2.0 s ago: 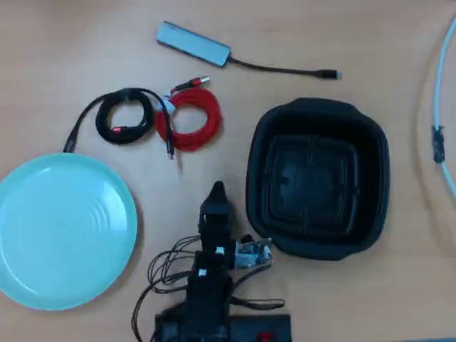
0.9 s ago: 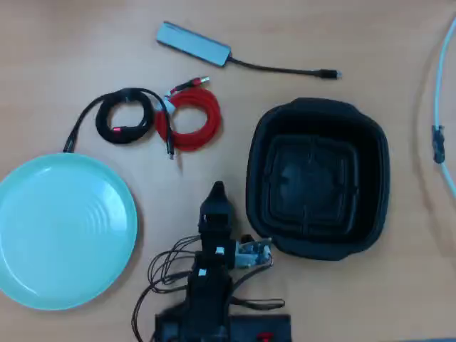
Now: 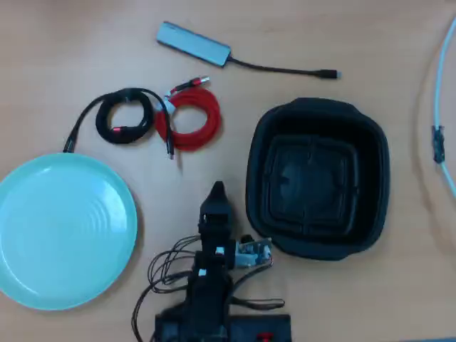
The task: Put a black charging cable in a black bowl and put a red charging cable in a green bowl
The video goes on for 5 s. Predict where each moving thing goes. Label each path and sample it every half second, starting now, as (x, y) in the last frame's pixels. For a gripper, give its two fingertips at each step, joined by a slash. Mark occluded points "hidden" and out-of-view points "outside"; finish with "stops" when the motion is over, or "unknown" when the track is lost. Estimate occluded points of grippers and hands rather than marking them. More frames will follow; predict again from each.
black coiled charging cable: (123, 118) (123, 118) (123, 118) (123, 118) (123, 118) (124, 121) (124, 125) (129, 119) (187, 123) (280, 154) (311, 170)
red coiled charging cable: (185, 118) (185, 118) (185, 118) (185, 118) (185, 118) (187, 126) (189, 133) stops
gripper: (220, 199)/(220, 221) (209, 176)/(211, 198) (173, 132)/(182, 160) (111, 131)/(122, 157) (110, 118)/(116, 143) (133, 126)/(135, 149) (131, 143)/(132, 146) (108, 132)/(108, 132) (191, 118)/(191, 118) (285, 171)/(285, 171) (291, 168)/(279, 175)

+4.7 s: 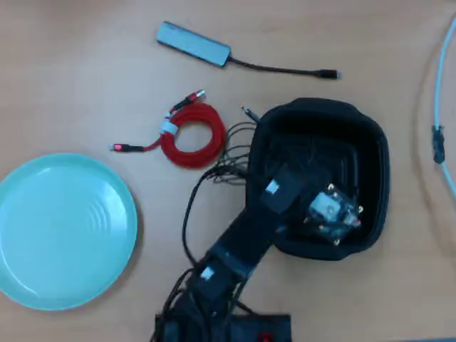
black coiled charging cable: (306, 168) (313, 171) (320, 176) (323, 179) stops
red coiled charging cable: (188, 134) (188, 134) (188, 134) (188, 134) (188, 135) (179, 138) (136, 152) (92, 167) (65, 184) (64, 206) (65, 211)
gripper: (288, 182)/(288, 182) (310, 149)/(275, 173) (198, 113)/(186, 156) (172, 128)/(153, 162) (193, 139)/(168, 166) (172, 166)/(170, 168) (166, 157)/(165, 158) (108, 144)/(107, 144) (44, 204)/(44, 204) (45, 214)/(45, 216) (56, 192)/(54, 219)

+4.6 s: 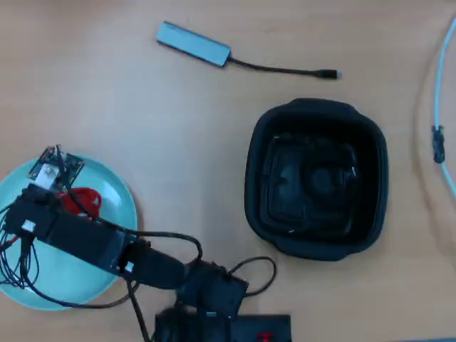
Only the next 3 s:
gripper: (46, 210)/(46, 218) (63, 184)/(59, 210) (98, 128)/(106, 153) (155, 123)/(164, 146) (192, 174)/(196, 197) (217, 191)/(211, 209) (215, 197)/(209, 215)

